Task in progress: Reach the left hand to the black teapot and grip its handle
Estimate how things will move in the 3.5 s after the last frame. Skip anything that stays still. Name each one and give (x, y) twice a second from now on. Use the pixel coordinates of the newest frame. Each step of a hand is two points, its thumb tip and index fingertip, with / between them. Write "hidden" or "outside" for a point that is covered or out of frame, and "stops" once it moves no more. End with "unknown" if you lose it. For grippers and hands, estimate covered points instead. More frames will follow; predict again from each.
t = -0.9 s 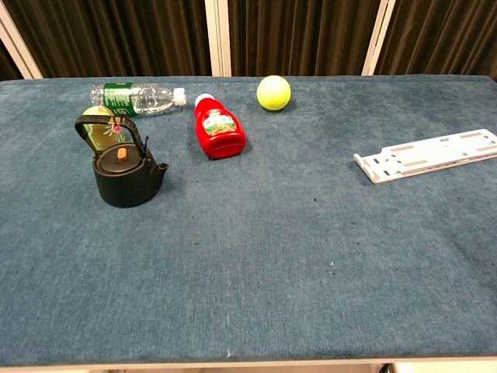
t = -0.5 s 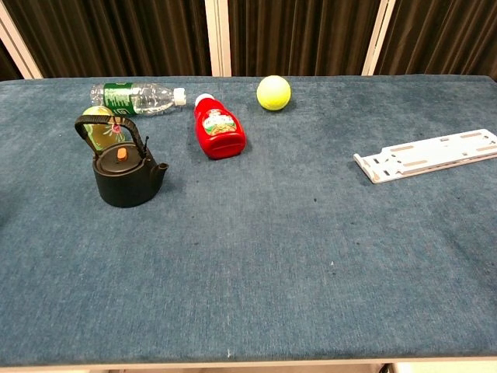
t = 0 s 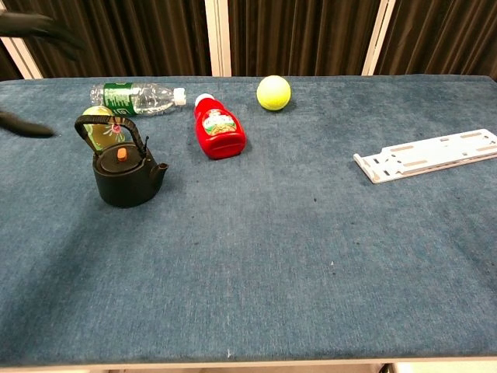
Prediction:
black teapot: (126, 168) (126, 168) (126, 168) (126, 169) (112, 171) (88, 154) (73, 147) (66, 145)
left robot hand: (53, 133)/(82, 47) (132, 150)/(129, 107) (161, 159)/(139, 137) (161, 166)/(125, 145) (155, 130)/(108, 131) (135, 105)/(87, 108) (112, 104)/(79, 106) (99, 106)/(76, 109)

